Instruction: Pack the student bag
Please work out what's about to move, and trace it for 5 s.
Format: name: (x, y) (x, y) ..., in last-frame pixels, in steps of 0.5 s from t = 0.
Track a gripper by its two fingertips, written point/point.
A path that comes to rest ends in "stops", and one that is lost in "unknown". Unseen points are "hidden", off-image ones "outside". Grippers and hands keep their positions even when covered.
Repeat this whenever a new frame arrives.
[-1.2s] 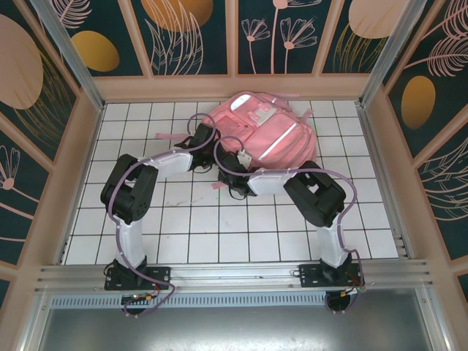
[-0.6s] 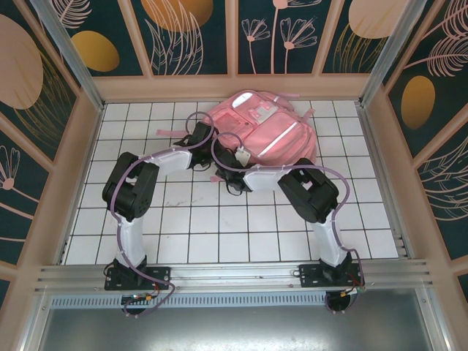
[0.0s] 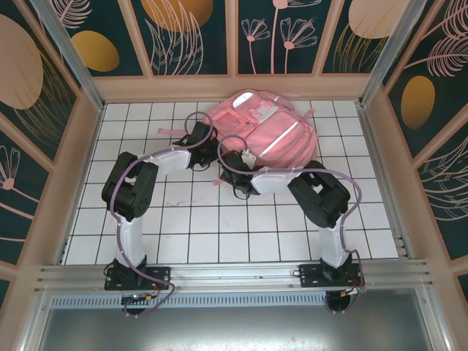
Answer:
pink backpack: (263, 132) (256, 133) (250, 135) (245, 136) (245, 136) (238, 138) (227, 142) stops
robot's left gripper: (216, 152)/(216, 152) (201, 152)/(201, 152) (185, 151)/(193, 144) (217, 178)/(225, 172) (242, 186)/(251, 178) (233, 178)/(233, 178) (183, 172)/(184, 171) (176, 177)/(185, 167) (214, 189)/(225, 180) (228, 188)/(237, 181) (215, 188)/(215, 188)
robot's right gripper: (234, 173)/(234, 173) (260, 185)/(260, 185) (270, 182)/(270, 182) (268, 182)/(268, 183) (266, 183)/(266, 183) (265, 182)/(265, 182) (256, 184)/(256, 184) (252, 186)/(253, 186) (252, 185)/(252, 185) (254, 187)/(255, 187) (258, 184)/(258, 184)

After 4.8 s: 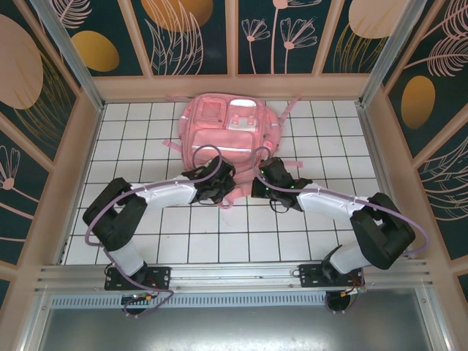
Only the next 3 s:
robot's left gripper: (228, 186)/(228, 186) (191, 188)/(192, 187) (168, 186)/(169, 186) (166, 175)/(185, 162) (131, 151)/(156, 137) (116, 172)/(140, 161) (121, 162)/(146, 155)
robot's right gripper: (256, 185)/(256, 185) (260, 181)/(260, 181) (278, 166)/(278, 166) (275, 155)/(293, 158) (307, 142)/(332, 149) (323, 163)/(347, 172) (321, 159)/(346, 165)

